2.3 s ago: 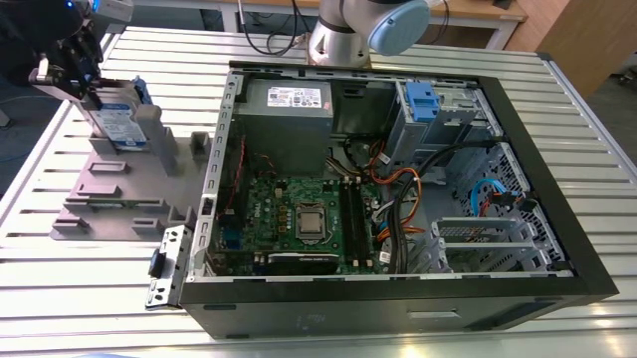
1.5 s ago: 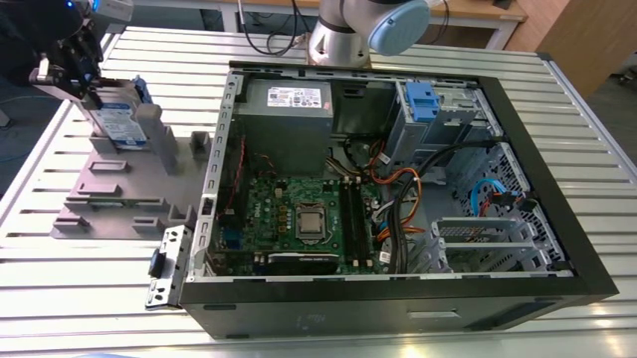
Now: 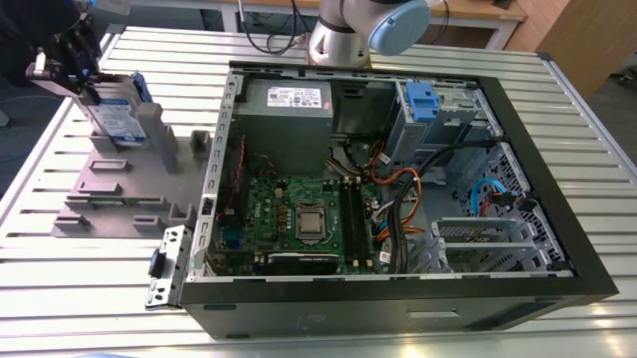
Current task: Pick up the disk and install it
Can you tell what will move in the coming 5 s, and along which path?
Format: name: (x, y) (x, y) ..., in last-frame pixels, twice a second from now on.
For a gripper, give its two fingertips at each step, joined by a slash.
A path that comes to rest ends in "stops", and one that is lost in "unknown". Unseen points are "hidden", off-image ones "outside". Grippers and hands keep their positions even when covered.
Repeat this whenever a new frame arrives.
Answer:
hard disk in blue caddy: (123, 114) (122, 113) (121, 111) (120, 109) (120, 108) (118, 105) (117, 103) (116, 102) (115, 100) stops
black robot gripper: (94, 105)/(101, 95) (92, 103)/(99, 93) (91, 101)/(98, 91) (90, 99)/(97, 89) (89, 98)/(96, 88) (87, 95)/(94, 86) (85, 93)/(92, 83) (83, 91)/(91, 81) (82, 89)/(89, 79) stops

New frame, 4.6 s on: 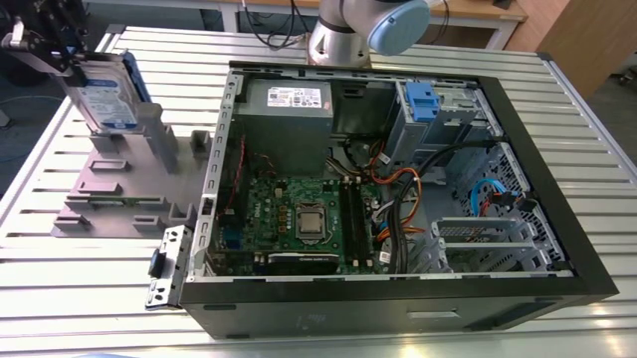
hard disk in blue caddy: (113, 98) (112, 97) (111, 95) (111, 94) (110, 93) (109, 92) (109, 91) (108, 90) (106, 88) stops
black robot gripper: (80, 87)/(88, 77) (78, 85)/(86, 75) (77, 85)/(85, 75) (76, 84)/(84, 74) (75, 82)/(83, 72) (75, 81)/(83, 71) (74, 79)/(82, 69) (73, 78)/(81, 68) (71, 76)/(79, 66) stops

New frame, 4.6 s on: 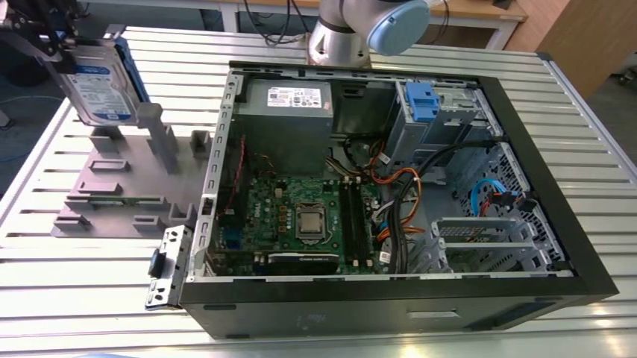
hard disk in blue caddy: (105, 86) (105, 84) (105, 84) (104, 82) (103, 81) (102, 80) (102, 78) (101, 76) (100, 74) (99, 73) (97, 70)
black robot gripper: (70, 74)/(78, 64) (69, 72)/(77, 62) (68, 71)/(76, 61) (67, 69)/(75, 59) (66, 68)/(74, 58) (65, 66)/(73, 56) (63, 64)/(71, 54) (62, 62)/(70, 52) (61, 60)/(69, 50) (60, 58)/(68, 48) (58, 55)/(66, 45)

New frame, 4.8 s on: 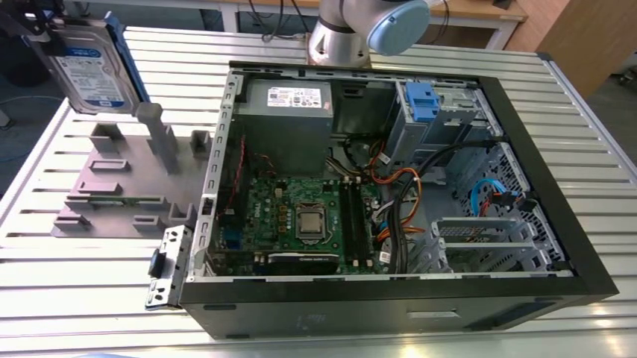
hard disk in blue caddy: (98, 71) (96, 68) (95, 67) (94, 65) (93, 63) (92, 61) (91, 59) (90, 58) (89, 56) (88, 54) (86, 52)
black robot gripper: (59, 56)/(67, 46) (57, 54)/(65, 44) (56, 51)/(64, 41) (54, 49)/(62, 39) (53, 47)/(61, 37) (52, 45)/(60, 35) (50, 43)/(58, 33) (49, 41)/(57, 31) (47, 38)/(55, 28) (45, 36)/(53, 26) (44, 33)/(51, 23)

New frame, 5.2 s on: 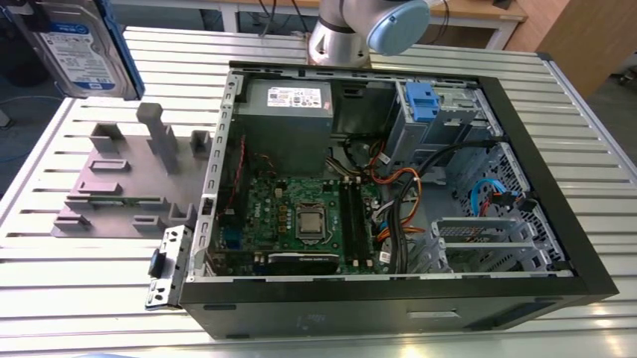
hard disk in blue caddy: (86, 51) (85, 48) (84, 46) (83, 44) (82, 41) (81, 39) (80, 37) (79, 35) (77, 32) (76, 30) (75, 27)
black robot gripper: (43, 32)/(51, 22) (41, 29)/(49, 19) (39, 26)/(47, 16) (38, 23)/(45, 13) (36, 20)/(44, 10) (34, 17)/(42, 8) (32, 14)/(40, 5) (30, 11)/(38, 3) (29, 9)/(37, 1) outside outside

